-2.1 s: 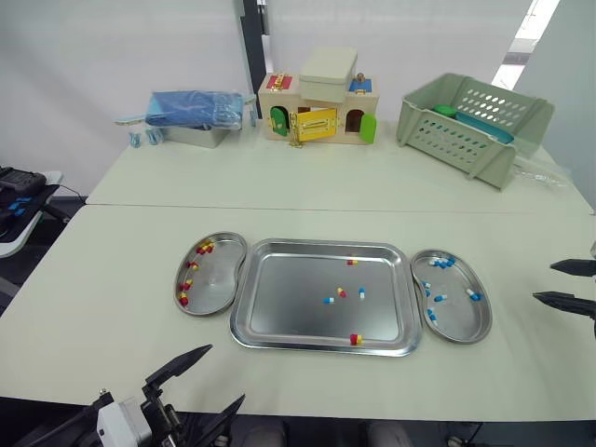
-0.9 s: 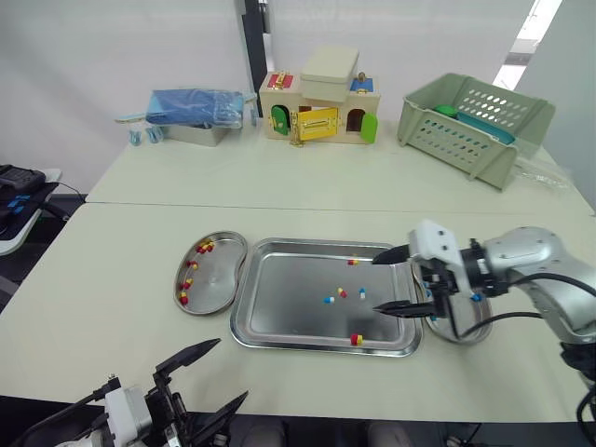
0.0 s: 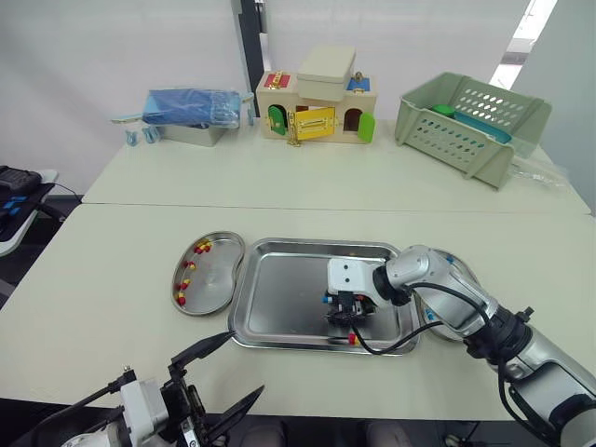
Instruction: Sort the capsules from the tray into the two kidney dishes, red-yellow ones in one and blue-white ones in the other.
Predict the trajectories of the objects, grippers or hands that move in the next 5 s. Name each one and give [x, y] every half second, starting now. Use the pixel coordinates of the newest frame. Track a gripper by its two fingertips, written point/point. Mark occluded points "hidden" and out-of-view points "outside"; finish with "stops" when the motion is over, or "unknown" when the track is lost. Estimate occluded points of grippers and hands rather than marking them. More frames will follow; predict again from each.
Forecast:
blue-white capsule: [329, 300] [328, 300] [358, 291] [413, 290] [471, 297] [468, 317] [466, 317] stops
left gripper: [236, 332]/[264, 386] [239, 327]/[267, 381] [244, 334]/[268, 392] [248, 341]/[267, 403] [250, 345]/[264, 410] [209, 332]/[230, 387] [124, 301]/[155, 337] [85, 281]/[120, 309] [153, 256]/[175, 290] [226, 248]/[237, 285] [277, 263]/[282, 295]
right gripper: [327, 294]/[326, 317] [326, 296]/[325, 309] [355, 288]/[355, 294] [410, 286]/[410, 293] [468, 292]/[468, 301] [488, 286]/[480, 315] [523, 287]/[508, 318] [529, 289]/[511, 319] [494, 316]/[477, 356] [463, 337]/[446, 383] [450, 341]/[431, 386]

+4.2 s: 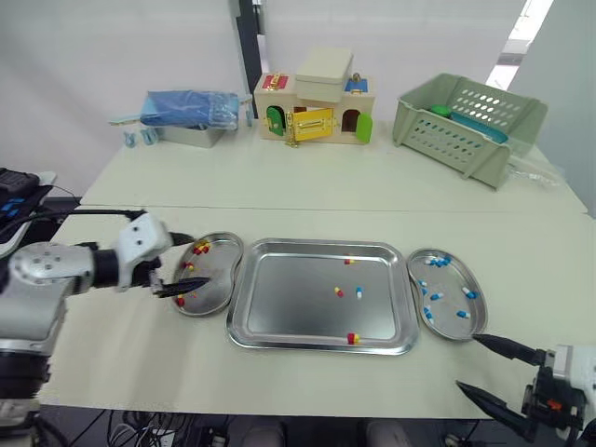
left gripper: [196, 239]/[210, 278] [247, 254]/[255, 289] [298, 268]/[300, 300] [349, 283]/[345, 310] [346, 285]/[343, 302] [343, 286]/[341, 295] [298, 278]/[297, 282] [226, 263]/[226, 266] [212, 256]/[221, 269] [232, 247]/[241, 271] [267, 238]/[274, 272]
right gripper: [471, 335]/[455, 381] [458, 339]/[440, 384] [445, 343]/[424, 387] [432, 346]/[409, 390] [432, 347]/[408, 391] [431, 348]/[408, 393] [423, 343]/[403, 391] [409, 335]/[394, 388] [407, 332]/[393, 384] [422, 334]/[401, 378] [440, 338]/[411, 373]

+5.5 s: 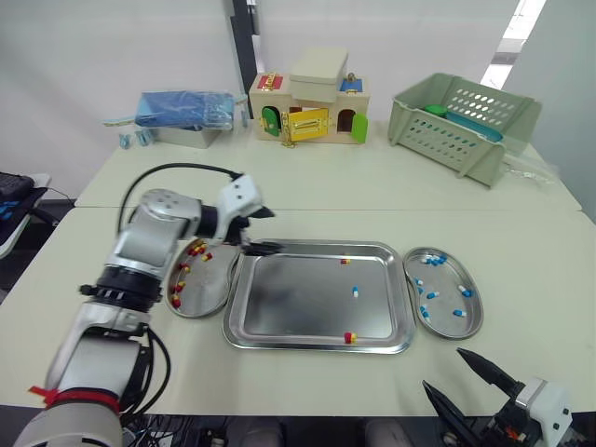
red-yellow capsule: [346, 262] [348, 262] [348, 262] [348, 262] [346, 262] [347, 262] [348, 262] [349, 262] [349, 262] [336, 262] [268, 259]
left gripper: [275, 215]/[285, 247] [94, 253]/[127, 275] [67, 261]/[104, 279] [141, 244]/[167, 268] [282, 230]/[292, 261] [315, 241]/[322, 268] [348, 253]/[353, 276] [348, 255]/[352, 272] [348, 257]/[351, 269] [335, 258]/[337, 266] [268, 256]/[270, 262]
right gripper: [456, 348]/[423, 380] [475, 337]/[441, 370] [473, 335]/[441, 368] [462, 338]/[432, 372] [445, 343]/[415, 378] [435, 341]/[404, 374] [426, 338]/[393, 371] [425, 338]/[392, 370] [424, 337]/[391, 370] [422, 337]/[390, 372] [412, 339]/[386, 382]

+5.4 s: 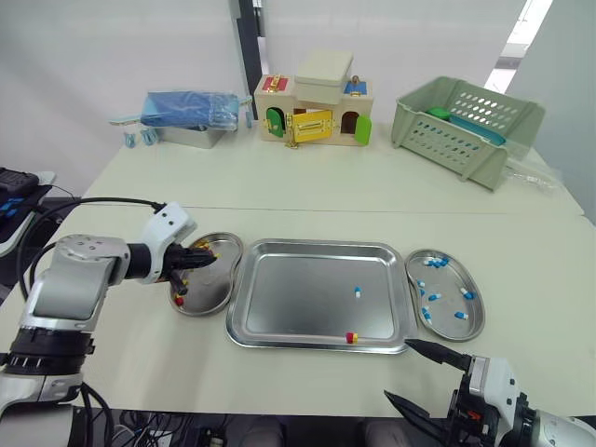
red-yellow capsule: [214, 256] [211, 270] [219, 284] [221, 284] [223, 283] [223, 283] [223, 283] [222, 283] hidden hidden hidden
left gripper: [215, 254]/[217, 259] [204, 257]/[213, 267] [196, 253]/[216, 273] [141, 266]/[170, 289] [66, 291]/[101, 313] [82, 290]/[114, 314] [180, 274]/[198, 306] [330, 277]/[328, 319] [347, 299]/[345, 329] [361, 318]/[358, 336] [361, 321]/[358, 335]
right gripper: [404, 341]/[384, 390] [406, 343]/[387, 391] [415, 341]/[396, 389] [461, 330]/[442, 371] [521, 315]/[501, 348] [516, 317]/[500, 353] [472, 333]/[457, 375] [418, 338]/[399, 383] [418, 339]/[396, 382] stops

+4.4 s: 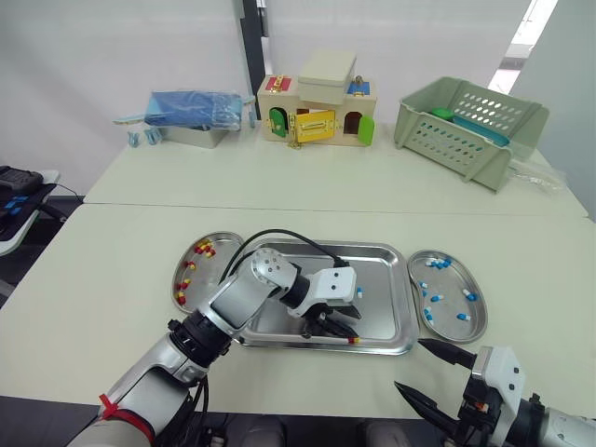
red-yellow capsule: [352, 335] [353, 332] [355, 329] [359, 325] [277, 278] [201, 272] [189, 280] stops
red-yellow capsule: [353, 341] [354, 336] [355, 332] [359, 328] [277, 280] [202, 273] hidden [176, 285] stops
left gripper: [361, 318]/[359, 336] [361, 320]/[358, 335] [361, 322]/[358, 334] [362, 323]/[360, 330] [277, 277]/[277, 282] [205, 269]/[206, 276] [201, 258]/[221, 282] [139, 259]/[169, 281] [86, 276]/[122, 296] [111, 294]/[146, 323] [166, 315]/[198, 356]
right gripper: [417, 340]/[394, 381] [417, 340]/[394, 381] [417, 341]/[394, 382] [414, 342]/[391, 384] [403, 351]/[388, 403] [401, 349]/[391, 401] [402, 348]/[390, 400] [456, 320]/[438, 362] [513, 299]/[490, 327] [510, 262]/[492, 289] [459, 248]/[448, 281]

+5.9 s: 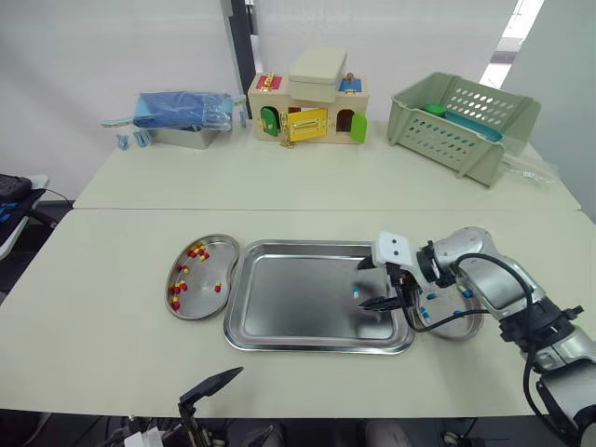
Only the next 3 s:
blue-white capsule: [356, 291] [356, 291] [356, 293] [367, 288] [447, 297] [451, 300] [429, 294]
left gripper: [244, 368]/[274, 426] [239, 365]/[269, 422] [237, 364]/[265, 420] [238, 357]/[265, 414] [254, 357]/[268, 426] [264, 344]/[280, 415] [251, 324]/[272, 386]
right gripper: [357, 268]/[358, 305] [351, 281]/[351, 315] [352, 288]/[351, 299] [363, 281]/[363, 292] [443, 292]/[441, 303] [449, 291]/[445, 305] [465, 277]/[453, 311]

